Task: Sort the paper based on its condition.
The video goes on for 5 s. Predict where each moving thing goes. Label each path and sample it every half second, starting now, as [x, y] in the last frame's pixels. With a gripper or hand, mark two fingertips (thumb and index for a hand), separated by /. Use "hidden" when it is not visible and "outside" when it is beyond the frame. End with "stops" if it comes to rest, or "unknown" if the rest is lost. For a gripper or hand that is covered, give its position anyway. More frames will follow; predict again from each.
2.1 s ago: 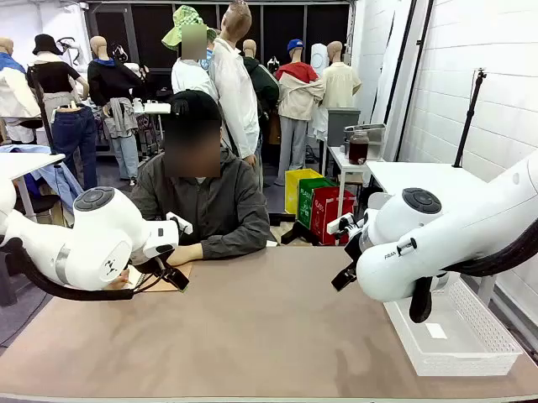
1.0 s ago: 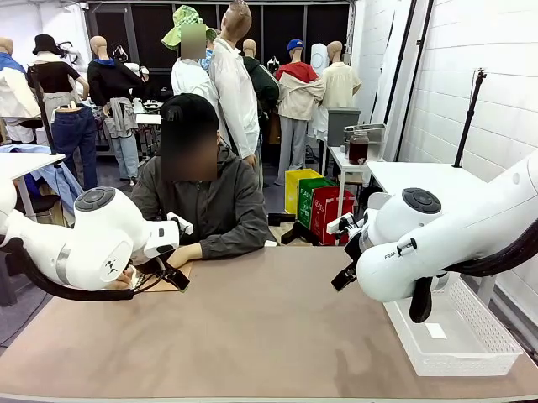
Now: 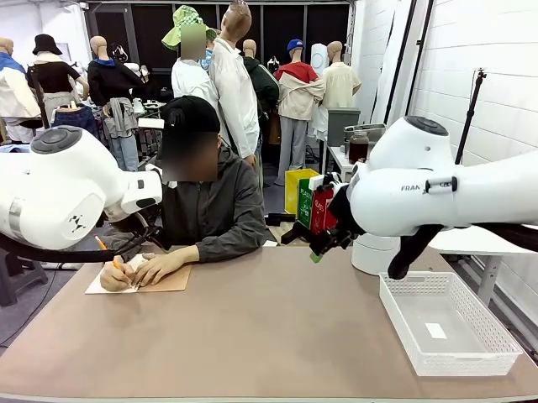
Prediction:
hand on the left: [131, 274]/[129, 281] [131, 274]/[129, 281] [125, 274]/[123, 280] [127, 274]/[126, 281] [127, 274]/[125, 281] [127, 274]/[124, 281] [125, 274]/[123, 281] [124, 274]/[121, 281] [121, 275]/[119, 281] stops
robot's left gripper: [173, 253]/[146, 237] [170, 242]/[141, 228] [161, 246]/[132, 231] [161, 240]/[130, 225] stops
robot's right gripper: [342, 249]/[315, 261] [326, 237]/[298, 244] [311, 225]/[284, 232] stops

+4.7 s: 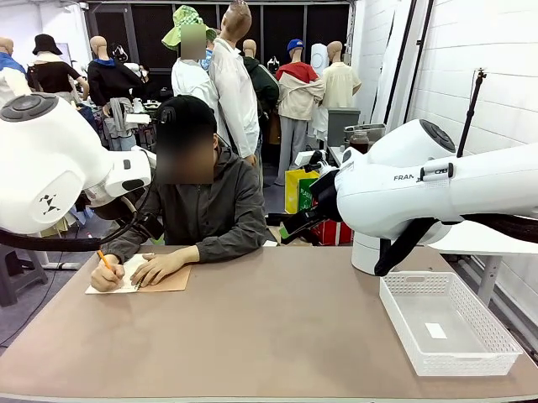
orange pencil: [106, 262] [104, 262] [102, 262] [102, 263] [101, 261] [101, 261] [96, 263] stops
hand on the left: [121, 275]/[119, 281] [119, 275]/[117, 282] [118, 275]/[115, 282] [118, 275]/[116, 282] [117, 275]/[114, 281] [116, 275]/[113, 281] [111, 275]/[107, 282] stops

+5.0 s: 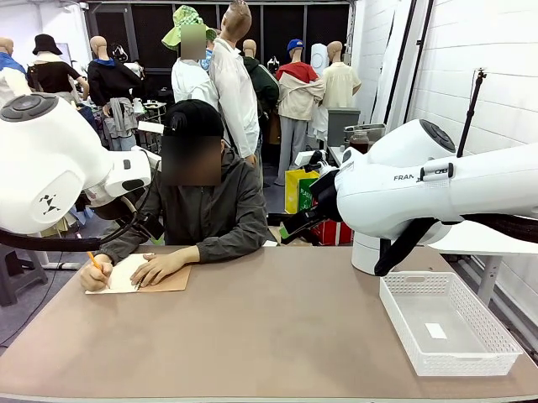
hand on the left: [108, 274]/[107, 281] [108, 274]/[105, 281] [104, 274]/[102, 282] [103, 275]/[101, 282] [102, 275]/[100, 282] [101, 275]/[100, 282] [101, 275]/[99, 281] [101, 275]/[99, 282] [99, 275]/[97, 282] stops

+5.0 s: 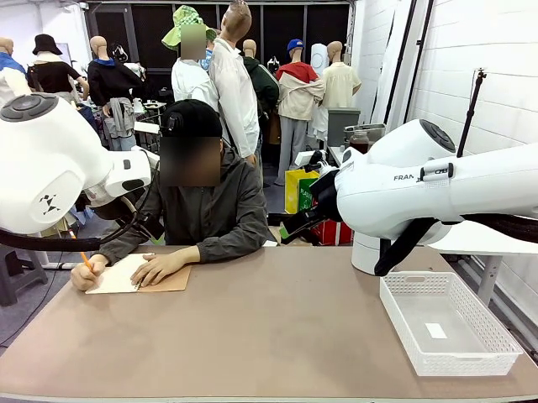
orange pencil: [85, 259] [85, 259] [85, 259] [85, 259] [85, 259] [84, 259] [101, 261] [144, 266] [188, 271] [214, 276] [216, 278]
hand on the left: [98, 273]/[95, 280] [98, 274]/[95, 281] [98, 273]/[94, 281] [97, 273]/[94, 281] [96, 273]/[93, 280] [95, 273]/[92, 280] [100, 272]/[96, 279] [113, 268]/[107, 275] [125, 265]/[117, 271] [132, 272]/[124, 277] [132, 282]/[126, 288]
hand on the right: [143, 256]/[131, 280] [143, 256]/[131, 280] [143, 256]/[131, 280] [143, 256]/[131, 280] [143, 256]/[131, 280] [143, 256]/[131, 280] [152, 258]/[143, 279] [175, 262]/[171, 276] [199, 265]/[200, 274] [212, 269]/[217, 274] [211, 271]/[217, 275]

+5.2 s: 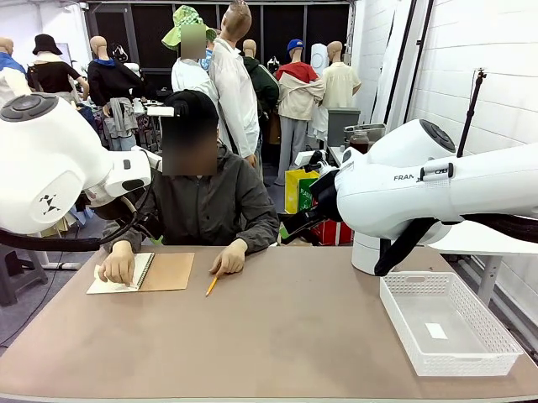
white notebook paper: [123, 270] [124, 271] [127, 268] [134, 261] [152, 243] [173, 222] [171, 231] [173, 232] [179, 232] [182, 228] [181, 222]
hand on the left: [131, 279]/[128, 285] [131, 280]/[126, 288] [136, 276]/[131, 285] [146, 266]/[142, 275] [177, 233]/[174, 241] [185, 206]/[182, 215] [169, 223]/[165, 231] [180, 227]/[174, 233] [191, 219]/[188, 228] [180, 218]/[178, 228] [180, 214]/[181, 221]
hand on the right: [211, 271]/[217, 275] [163, 264]/[157, 281] [151, 273]/[139, 291] [150, 275]/[139, 291] [150, 275]/[140, 290] [156, 263]/[145, 280] [181, 221]/[171, 239] [188, 235]/[181, 242] [195, 226]/[184, 233] [183, 216]/[178, 224] [181, 207]/[171, 217]

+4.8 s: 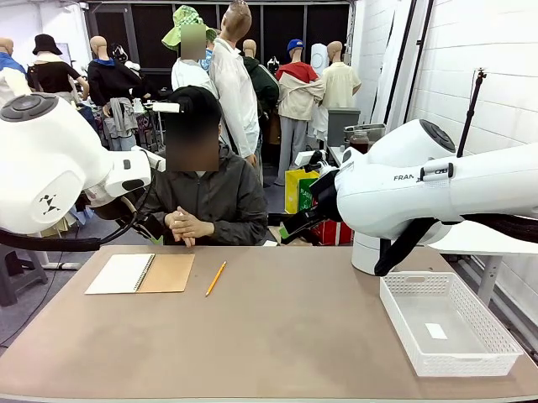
orange pencil: [216, 278] [216, 278] [216, 278] [216, 278] [216, 278] [216, 278] [216, 278] [216, 277] [218, 270] [214, 264] [157, 251]
white notebook paper: [181, 223] [183, 219] [185, 214] [180, 212] [174, 210] [212, 251] [250, 291] [257, 303] stops
hand on the left: [180, 215]/[179, 222] [181, 211]/[183, 218] [182, 208]/[187, 214] [182, 200]/[181, 202] [182, 191]/[172, 189] [178, 209]/[171, 212] [174, 226]/[171, 236] [176, 223]/[176, 231] [175, 180]/[173, 186] [169, 167]/[164, 160] [143, 217]/[137, 218]
hand on the right: [179, 208]/[170, 221] [184, 205]/[174, 212] [188, 201]/[178, 202] [186, 196]/[172, 197] [182, 190]/[162, 193] [206, 233]/[204, 241] [230, 275]/[245, 288] [216, 270]/[225, 275] [214, 265]/[222, 270] [212, 258]/[218, 264] [176, 248]/[175, 256]
robot's right gripper: [309, 225]/[282, 233] [309, 225]/[282, 233] [309, 225]/[282, 233] [309, 225]/[282, 233] [309, 225]/[282, 233] [309, 225]/[282, 233] [309, 225]/[282, 233] [309, 225]/[282, 233] [307, 229]/[281, 238] [299, 241]/[275, 254] [291, 260]/[268, 274]

